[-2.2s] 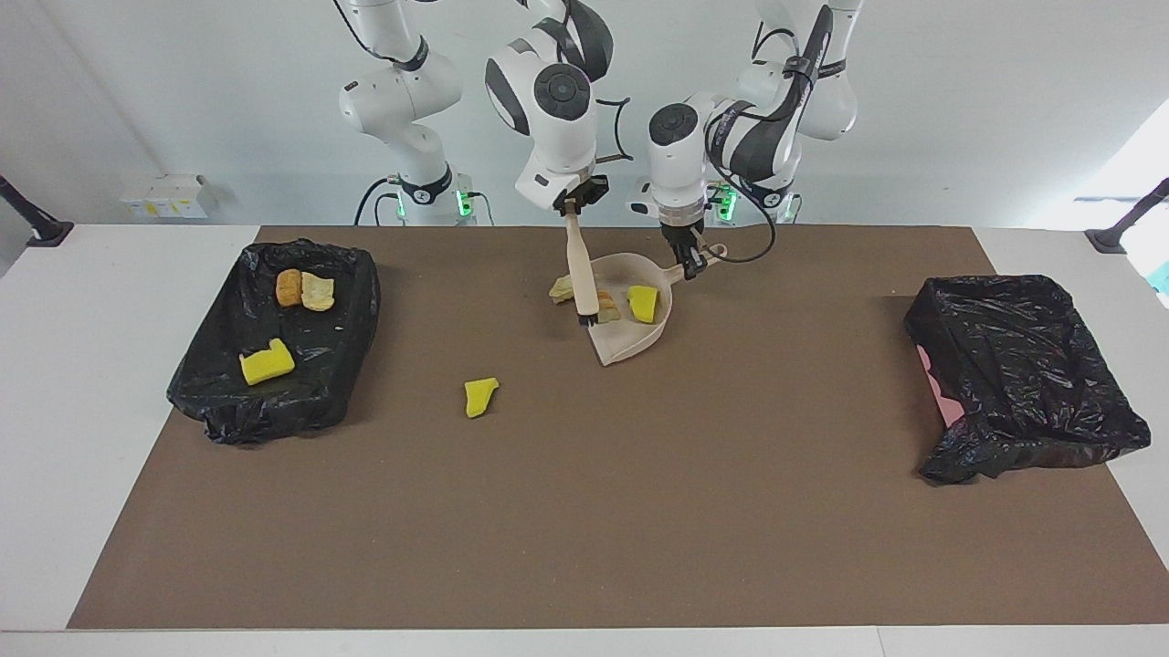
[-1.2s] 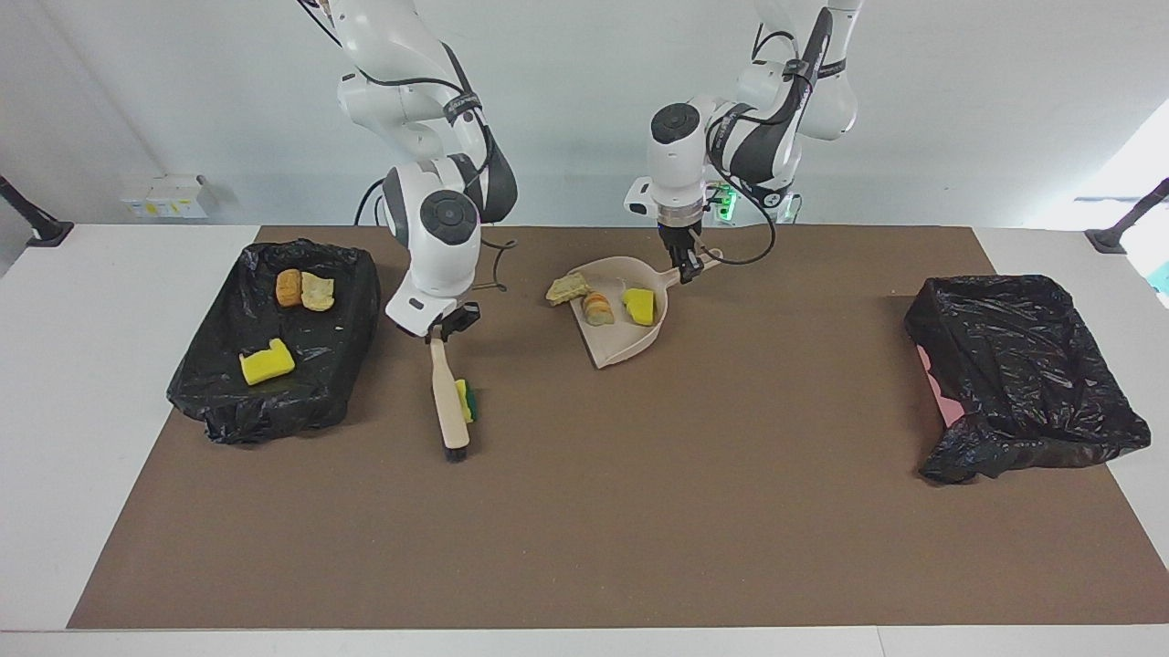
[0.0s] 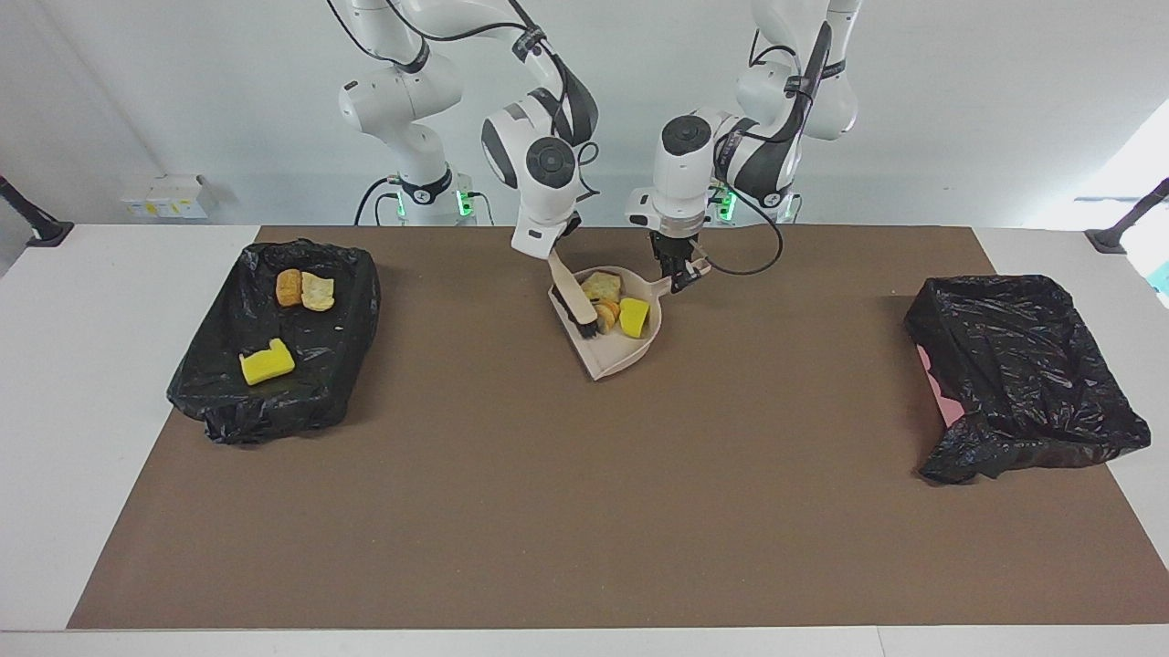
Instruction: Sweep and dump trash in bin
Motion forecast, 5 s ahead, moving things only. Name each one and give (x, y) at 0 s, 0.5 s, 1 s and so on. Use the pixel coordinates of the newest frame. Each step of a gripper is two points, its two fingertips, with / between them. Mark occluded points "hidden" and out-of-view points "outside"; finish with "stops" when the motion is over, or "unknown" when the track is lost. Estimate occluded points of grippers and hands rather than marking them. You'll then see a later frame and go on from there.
beige hand brush: (572, 292) (591, 275) (569, 266) (596, 252) (603, 258) (617, 261) stops
beige dustpan: (612, 319) (616, 326) (644, 355) (698, 378) (758, 368) (848, 347) (930, 342) (1012, 338) (1085, 335) (1122, 341) (1126, 330)
large yellow sponge piece: (632, 318) (641, 330) (673, 361) (727, 391) (787, 385) (877, 368) (959, 361) (1040, 354) (1104, 354) (1099, 380) (1074, 383)
small yellow-green sponge piece: hidden hidden (631, 326) (687, 345) (749, 334) (837, 314) (915, 308) (992, 302) (1054, 297) hidden (1010, 334)
pale bread piece: (601, 287) (629, 294) (657, 328) (716, 350) (778, 341) (870, 323) (950, 316) (1030, 309) (1082, 309) (1023, 336) (975, 336)
golden-crusted bread piece: (605, 314) (627, 310) (648, 346) (702, 370) (762, 363) (850, 343) (931, 336) (1013, 330) (1076, 328) (1065, 345) (1022, 363)
robot's left gripper: (667, 281)/(675, 291) (670, 284)/(678, 294) (706, 315)/(715, 326) (767, 343)/(776, 357) (838, 342)/(845, 358) (938, 328)/(945, 344) (1045, 306)/(1053, 321) (1143, 294)/(1155, 309) outside outside outside
robot's right gripper: (538, 249)/(550, 245) (563, 231)/(574, 227) (543, 218)/(555, 214) (577, 207)/(589, 206) (593, 216)/(605, 216) (611, 219)/(623, 219) (611, 221)/(622, 221) (607, 223)/(626, 221) (596, 234)/(629, 232) (492, 214)/(542, 208) (418, 206)/(478, 204)

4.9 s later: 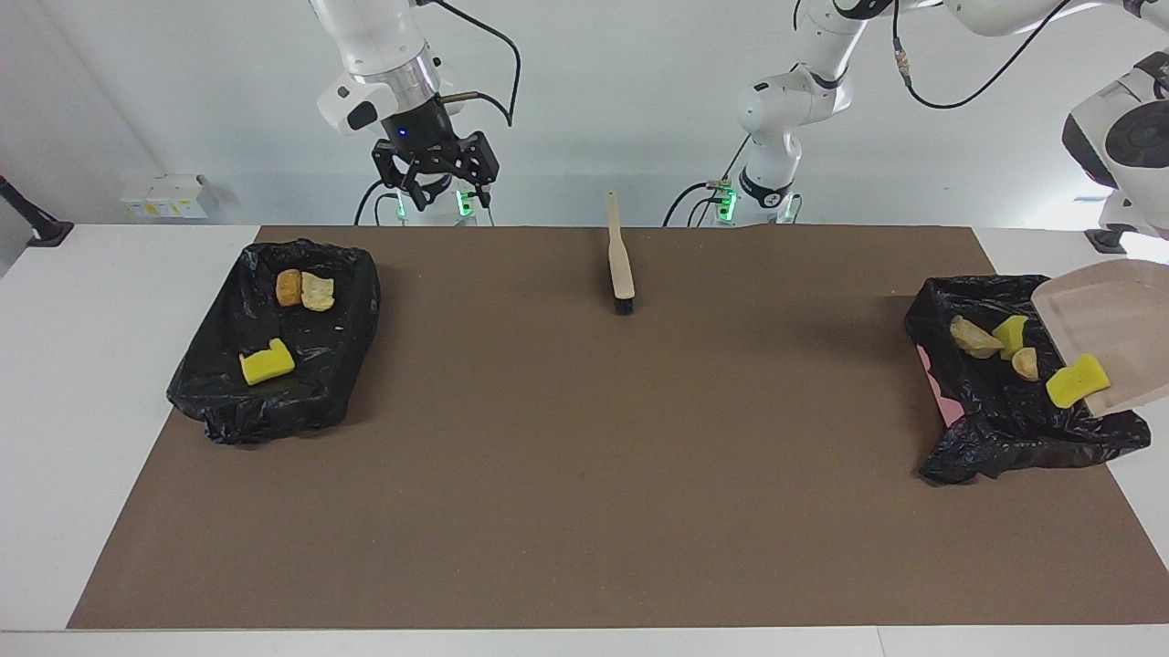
beige dustpan: (1125, 332) (1131, 315) (1080, 322) (985, 343) (881, 355) (785, 355) (700, 354) (659, 376) (639, 394) (628, 396) (628, 396)
large yellow sponge piece: (1078, 380) (1048, 411) stops
robot's left gripper: outside outside outside (1079, 286)/(1094, 300) (938, 289)/(954, 301) (821, 287)/(838, 296) (713, 276)/(730, 282) (657, 307)/(673, 310) (634, 327)/(650, 329) (619, 328)/(645, 331) (644, 338)/(692, 341)
robot's right gripper: (426, 207)/(484, 204) (357, 220)/(425, 222) (310, 225)/(379, 223) (312, 225)/(380, 223) stops

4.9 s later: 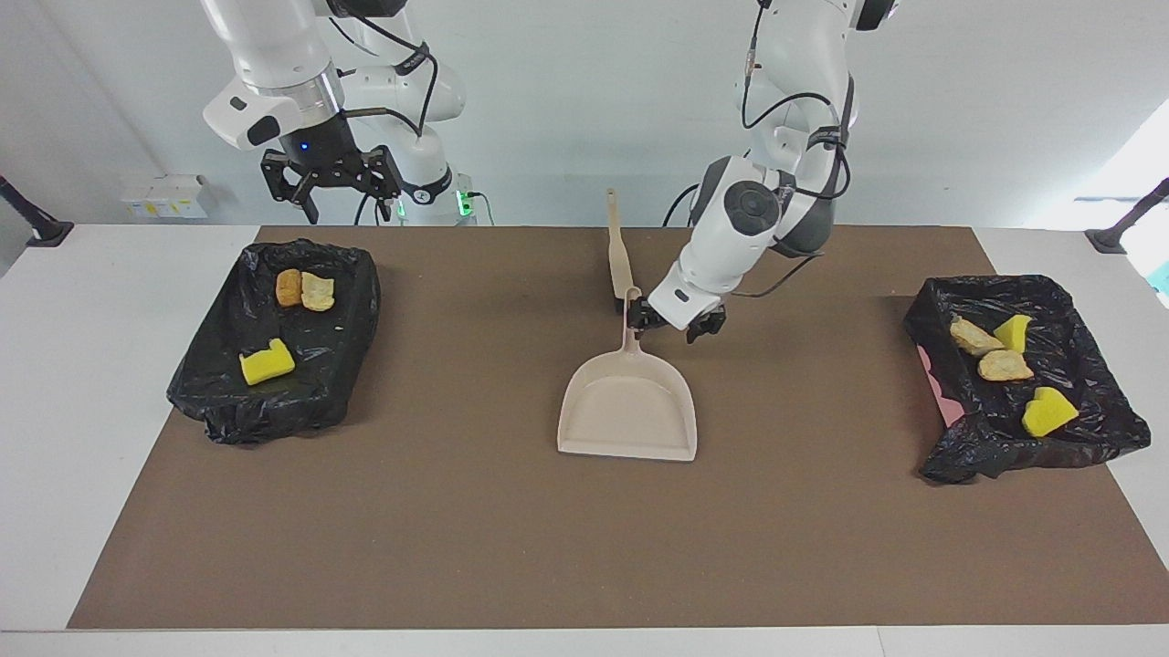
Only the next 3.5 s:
robot's left gripper: (637, 335)/(684, 338) (715, 355)/(763, 355) (784, 343)/(836, 348) (856, 326)/(912, 332) (881, 295)/(939, 298) (891, 250)/(951, 252) (897, 237)/(959, 239) (897, 238)/(959, 239)

